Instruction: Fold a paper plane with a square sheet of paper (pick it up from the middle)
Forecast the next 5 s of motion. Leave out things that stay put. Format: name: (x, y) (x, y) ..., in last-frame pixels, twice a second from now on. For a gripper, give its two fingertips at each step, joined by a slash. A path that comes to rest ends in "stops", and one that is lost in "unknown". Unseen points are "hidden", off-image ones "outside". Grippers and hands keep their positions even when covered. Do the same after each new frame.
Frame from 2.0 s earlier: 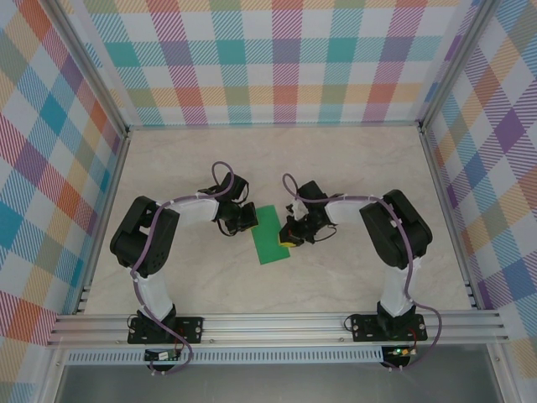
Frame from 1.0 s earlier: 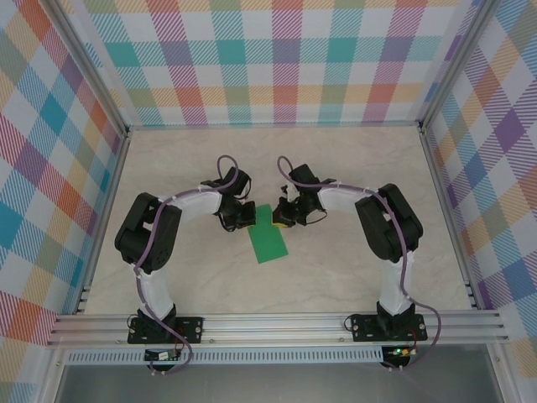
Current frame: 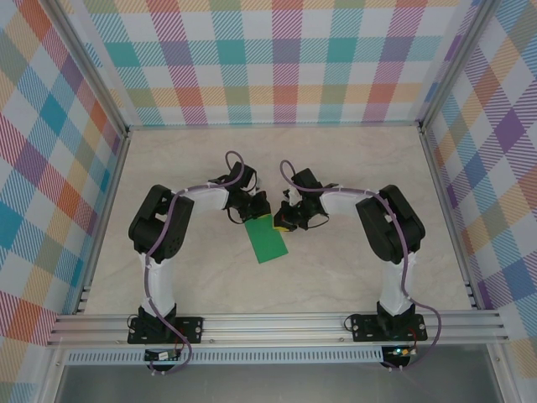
robot's left gripper: (269, 213)/(269, 213) (273, 209)/(273, 209) (271, 212)/(272, 212) (271, 212)/(272, 212) (256, 196)/(265, 192) (202, 218)/(225, 205) (212, 238)/(234, 223) (230, 248)/(246, 233) (240, 260)/(256, 246) (244, 261)/(260, 249) (246, 263)/(261, 251)
robot's right gripper: (274, 227)/(274, 227) (274, 229)/(275, 229) (275, 231)/(276, 232) (291, 257)/(292, 257) (273, 226)/(277, 227) (273, 250)/(277, 251) (257, 227)/(264, 229) (262, 220)/(269, 223) stops

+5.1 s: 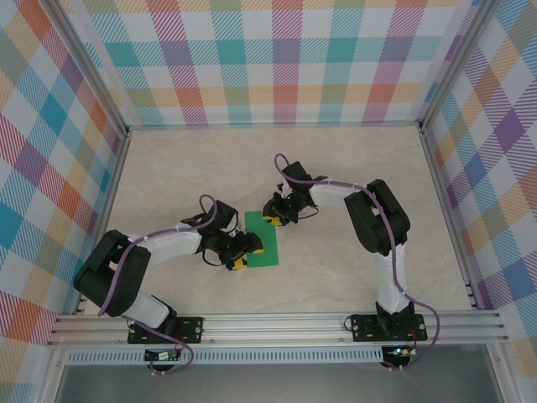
robot's left gripper: (247, 263)/(262, 252) (246, 263)/(263, 251) (251, 262)/(266, 252) (259, 249)/(271, 241) (266, 244)/(276, 237) (264, 242)/(272, 238) (263, 242)/(269, 239) (264, 241)/(269, 238) (264, 241)/(269, 239) stops
robot's right gripper: (264, 218)/(269, 221) (264, 218)/(269, 221) (264, 218)/(269, 221) (265, 218)/(269, 221) (263, 216)/(269, 220) (276, 218)/(283, 222) (271, 235)/(277, 238) (275, 238)/(275, 238) stops

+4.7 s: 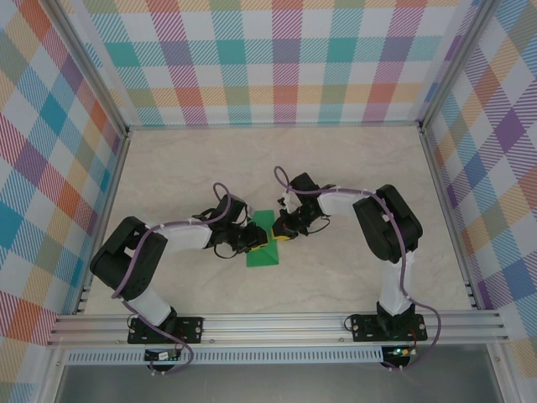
robot's right gripper: (273, 238)/(273, 238) (273, 239)/(274, 239) (272, 238)/(273, 239) (273, 239)/(274, 239) (273, 239)/(274, 239) (273, 239)/(275, 239) (276, 230)/(278, 231) (268, 256)/(269, 256) (270, 258)/(270, 258) stops

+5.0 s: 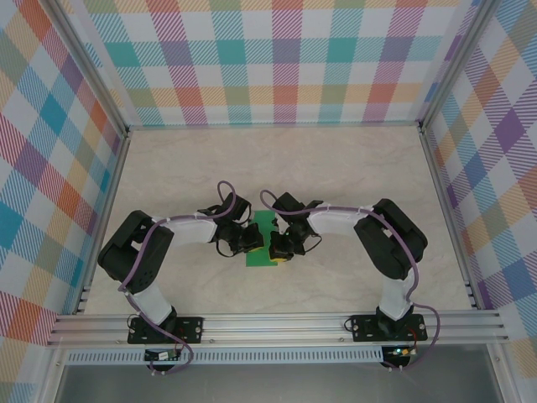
robot's left gripper: (261, 247)/(262, 247) (261, 247)/(262, 247) (261, 247)/(262, 247) (261, 247)/(263, 246) (265, 246)/(266, 246) (264, 249)/(266, 249) (247, 234)/(249, 233) (246, 216)/(247, 215) (257, 236)/(257, 236) (258, 235)/(258, 235) (257, 241)/(257, 241)
robot's right gripper: (272, 260)/(273, 260) (277, 264)/(278, 264) (273, 255)/(273, 255) (273, 258)/(273, 258) (273, 259)/(274, 259) (274, 260)/(275, 260) (275, 260)/(275, 260) (274, 259)/(275, 259) (262, 247)/(263, 247) stops

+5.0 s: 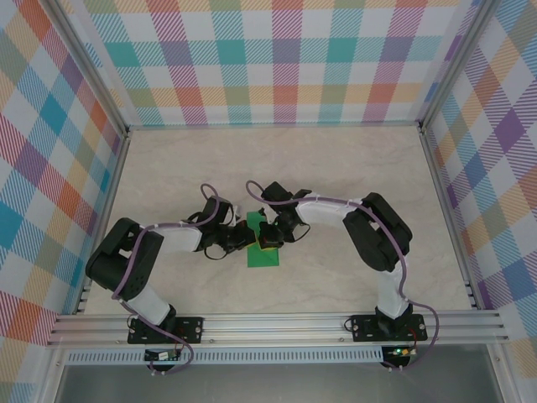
green folded paper sheet: (262, 238) (262, 238) (262, 238) (262, 238) (262, 238) (262, 238) (262, 238) (262, 238) (262, 237) (240, 222) (226, 208)
robot's left gripper: (257, 241)/(257, 241) (255, 242)/(256, 242) (256, 242)/(256, 242) (255, 242)/(255, 242) (255, 241)/(256, 240) (243, 243)/(251, 238) (250, 246)/(257, 240) (256, 244)/(263, 239) (263, 239)/(264, 239) (250, 211)/(251, 211) (230, 202)/(231, 202)
robot's right gripper: (262, 249)/(263, 249) (263, 251)/(263, 251) (263, 251)/(264, 251) (271, 260)/(271, 260) (283, 261)/(286, 261) (267, 235)/(276, 236) (271, 237)/(272, 237) (274, 236)/(275, 236) (273, 235)/(281, 236) (296, 198)/(325, 203) (321, 199)/(350, 210)

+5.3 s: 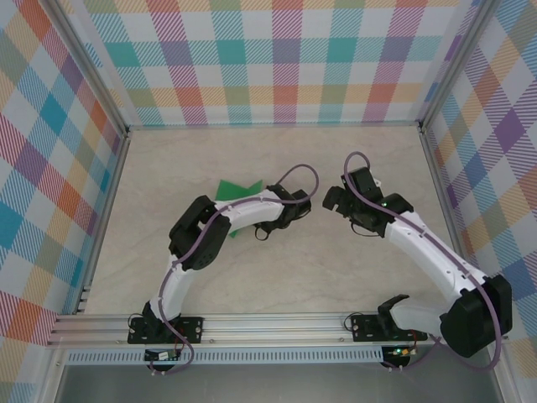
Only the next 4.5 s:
green folded paper sheet: (237, 207) (262, 213) (263, 217) (264, 218) (264, 220) (278, 238) stops
robot's left gripper: (247, 214)/(248, 214) (262, 224)/(272, 230) (228, 200)/(259, 198) (188, 230)/(215, 215) (198, 227)/(223, 212) (228, 224)/(244, 214) (271, 232)/(277, 229) (268, 235)/(274, 233) stops
robot's right gripper: (332, 200)/(361, 214) (339, 200)/(367, 215) (301, 195)/(323, 204) (242, 216)/(254, 218) (245, 230)/(257, 230) (263, 247)/(277, 245) (291, 253)/(306, 259) (287, 256)/(300, 261) (287, 258)/(299, 263) (285, 256)/(293, 260)

